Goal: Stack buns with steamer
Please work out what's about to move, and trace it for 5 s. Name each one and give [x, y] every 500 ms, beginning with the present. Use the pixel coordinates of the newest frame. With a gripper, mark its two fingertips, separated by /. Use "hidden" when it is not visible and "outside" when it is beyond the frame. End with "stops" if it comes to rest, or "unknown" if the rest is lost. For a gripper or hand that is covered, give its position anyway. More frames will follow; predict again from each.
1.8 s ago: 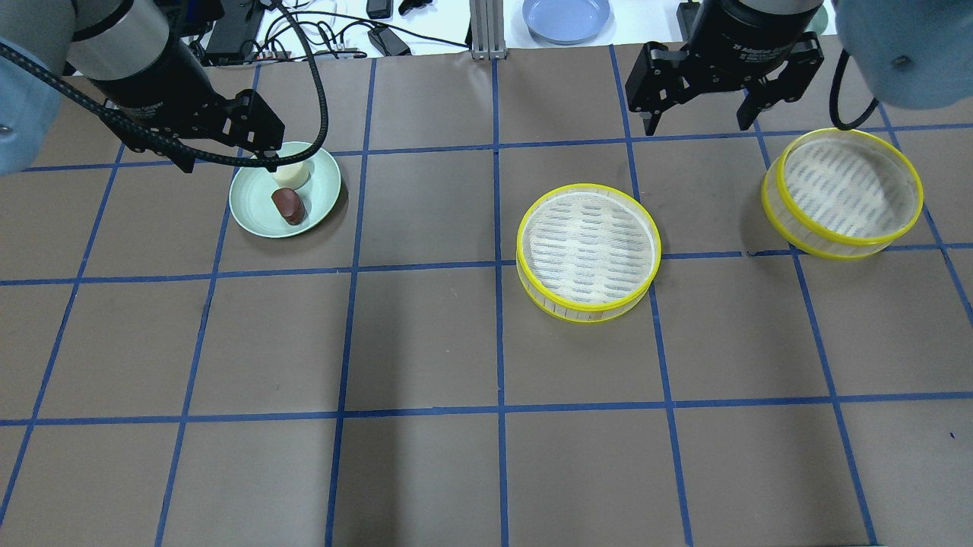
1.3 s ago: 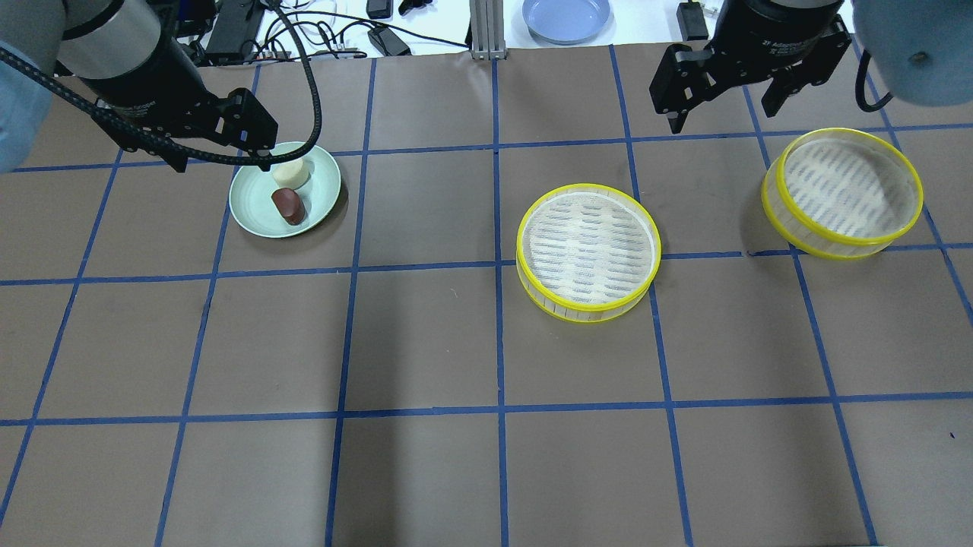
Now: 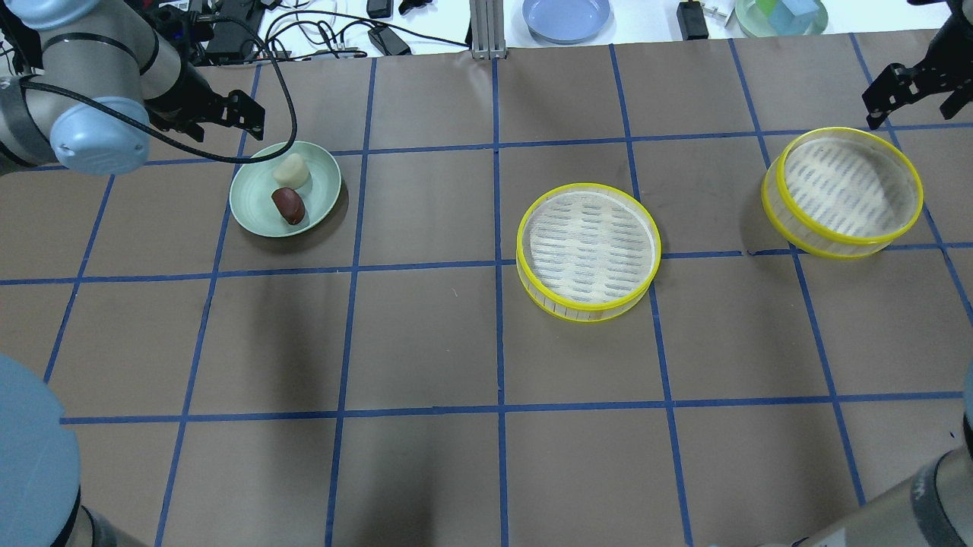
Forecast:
white bun: [292, 170] [292, 170] [292, 170] [294, 161] [348, 142] [449, 152] [540, 204] [547, 239] [546, 263] stops
yellow-rimmed steamer tray: [842, 195] [842, 195] [842, 195] [841, 196] [853, 188] [855, 171] [841, 154] [817, 144] [783, 138] [696, 161] [610, 184]
robot's left gripper: [205, 137]/[259, 135] [242, 156]/[289, 152] [269, 180]/[299, 176] [283, 170]/[289, 170] [333, 133]/[338, 132] [449, 148]/[453, 146] [540, 205]/[543, 203] [544, 249]/[569, 235] [520, 225]/[570, 193] [393, 174]/[448, 156] [280, 172]/[337, 167]
robot's right gripper: [872, 124]/[940, 115] [896, 156]/[956, 153] [898, 186]/[941, 185] [901, 192]/[910, 192] [917, 177]/[922, 176] [930, 156]/[935, 155] [912, 144]/[918, 144] [902, 143]/[908, 143] [867, 134]/[873, 135] [777, 155]/[784, 156] [679, 191]/[685, 192]

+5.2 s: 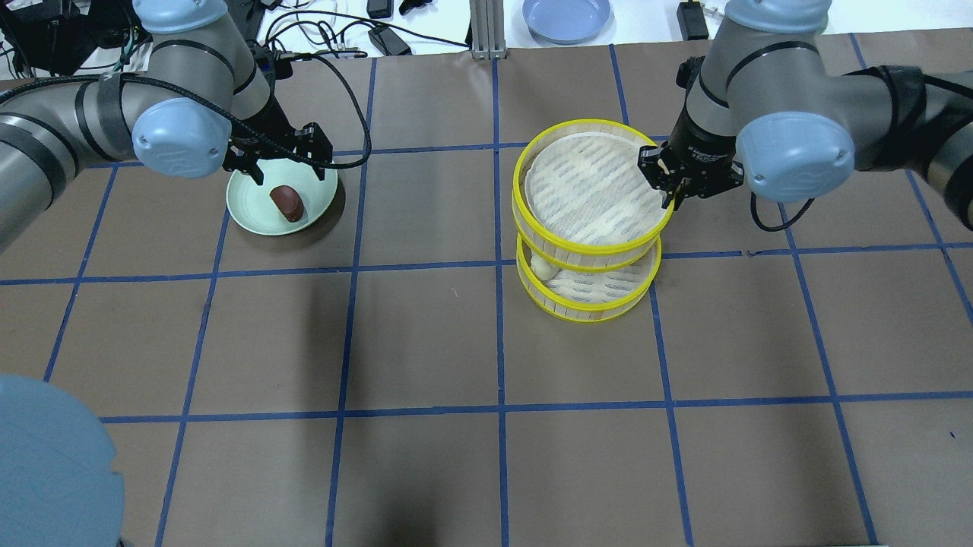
brown bun: [286, 202] [286, 202] [288, 202] [290, 200] [291, 190] [298, 171] [305, 155] stops
yellow-rimmed steamer tray: [593, 196] [586, 214] [586, 224] [589, 229] stops
robot's left gripper: [264, 182]/[320, 177] [247, 202]/[298, 190] [271, 213]/[312, 197] [293, 211]/[308, 204] [286, 189]/[294, 186] [288, 166]/[293, 164] [307, 156]/[312, 154] stops
robot's right gripper: [665, 205]/[671, 206] [655, 225]/[660, 226] [658, 230]/[663, 231] [660, 237]/[666, 238] [661, 240]/[666, 241] [666, 239]/[672, 240] [667, 234]/[672, 235] [664, 232]/[670, 233] [665, 234]/[670, 235] [663, 238]/[671, 239] [653, 226]/[687, 233]

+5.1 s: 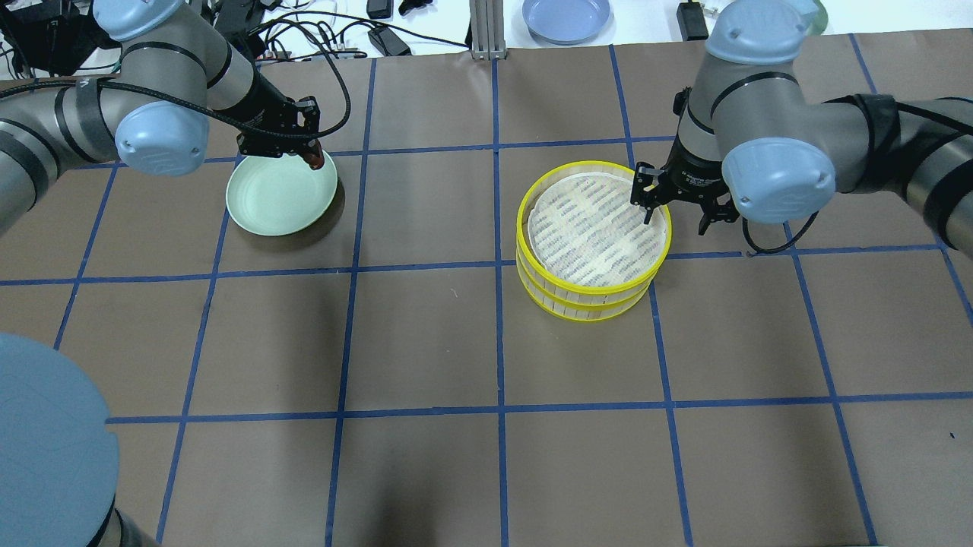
brown bun: [310, 155] [326, 150] [398, 155] [476, 161] [552, 169] [572, 184] [584, 179] [621, 197] [618, 206] stops
robot's left gripper: [311, 157]/[316, 154] [324, 153]/[329, 150] [399, 145]/[404, 141] [490, 143]/[495, 139] [552, 173]/[556, 168] [564, 197]/[580, 178] [548, 208]/[591, 163] [534, 210]/[582, 169] [444, 176]/[501, 151] [314, 154]/[378, 143] [215, 150]/[287, 144]
robot's right gripper: [651, 220]/[694, 229] [668, 155]/[740, 169] [690, 132]/[776, 137] [690, 134]/[777, 134] [697, 137]/[785, 135] stops

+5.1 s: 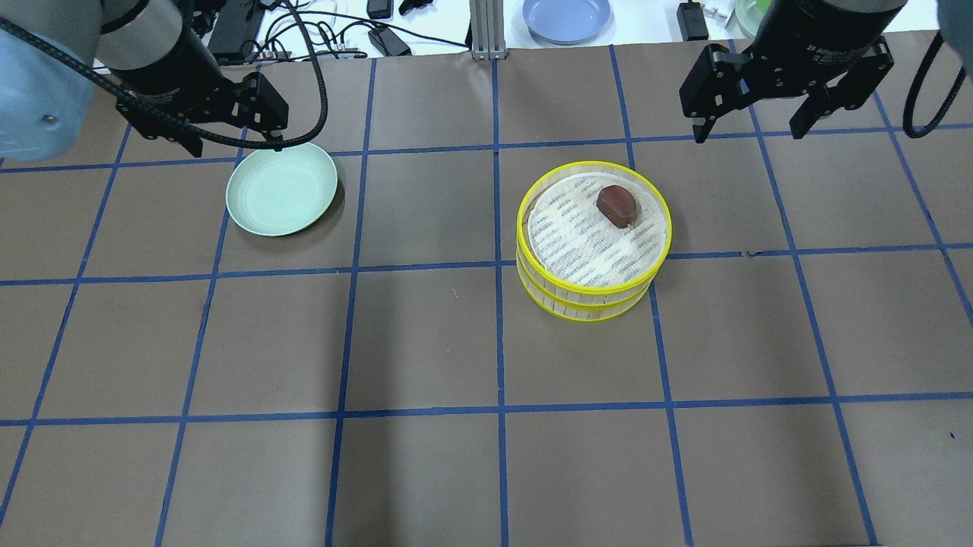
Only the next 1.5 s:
robot's left gripper: [207, 152]/[280, 146] [175, 162]/[255, 155] [171, 172]/[252, 165] [170, 179]/[251, 172]

